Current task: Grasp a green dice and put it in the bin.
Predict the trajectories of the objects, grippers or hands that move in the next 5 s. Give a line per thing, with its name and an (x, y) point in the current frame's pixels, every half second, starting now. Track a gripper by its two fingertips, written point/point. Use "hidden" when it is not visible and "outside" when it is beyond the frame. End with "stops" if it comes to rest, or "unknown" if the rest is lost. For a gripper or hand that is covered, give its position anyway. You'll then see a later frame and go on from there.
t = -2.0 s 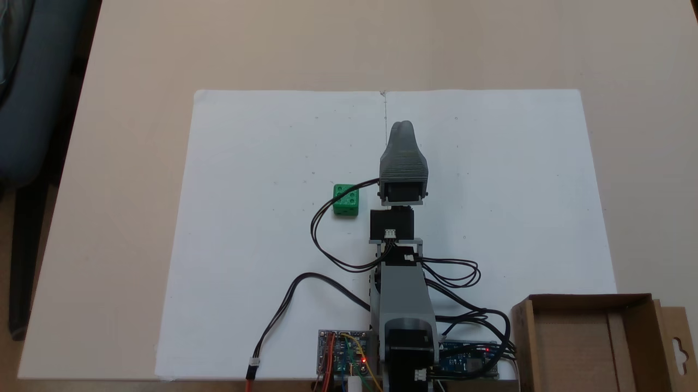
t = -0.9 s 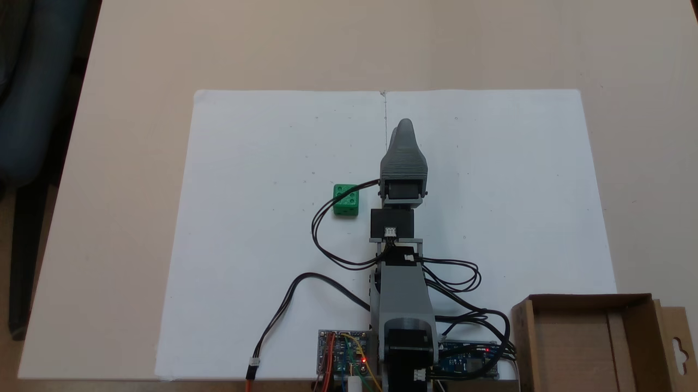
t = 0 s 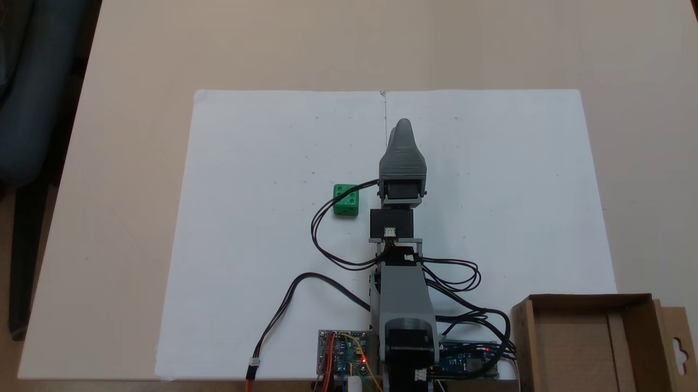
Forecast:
gripper: (407, 133)/(402, 134) (416, 106)/(411, 126) (424, 87)/(417, 121) (412, 117)/(404, 158) (394, 128)/(387, 169) (359, 127)/(355, 169) (351, 128)/(348, 169) (354, 135)/(350, 175) (356, 144)/(349, 183) (351, 143)/(343, 181) (347, 152)/(341, 189)

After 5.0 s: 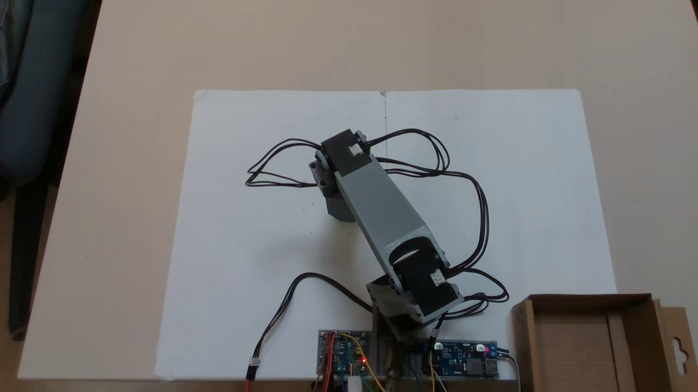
gripper: (347, 152)/(341, 189) (346, 151)/(340, 187) (345, 157)/(339, 191) (343, 164)/(337, 197) (345, 166)/(340, 197) (348, 172)/(343, 197) (345, 180)/(342, 197) (372, 111)/(363, 129) (504, 109)/(489, 124) (654, 284)/(625, 283) (674, 331)/(642, 327)

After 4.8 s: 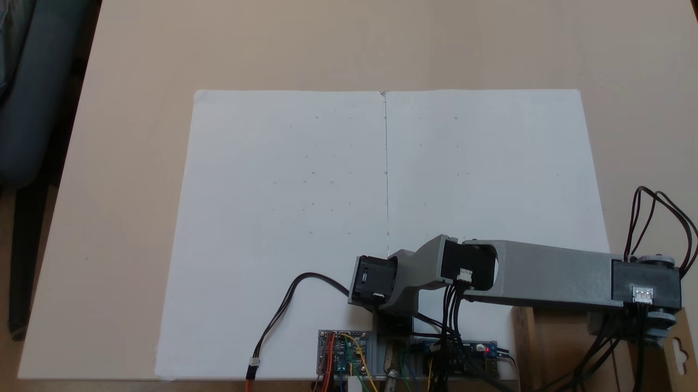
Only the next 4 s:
green dice: hidden (605, 387) (592, 387) stops
gripper: (674, 329)/(643, 325) outside/(638, 322) (622, 93)/(577, 125) (480, 10)/(458, 51) (409, 54)/(405, 92) (405, 74)/(402, 102) (403, 120)/(399, 141) (406, 129)/(402, 135) (409, 134)/(406, 134)

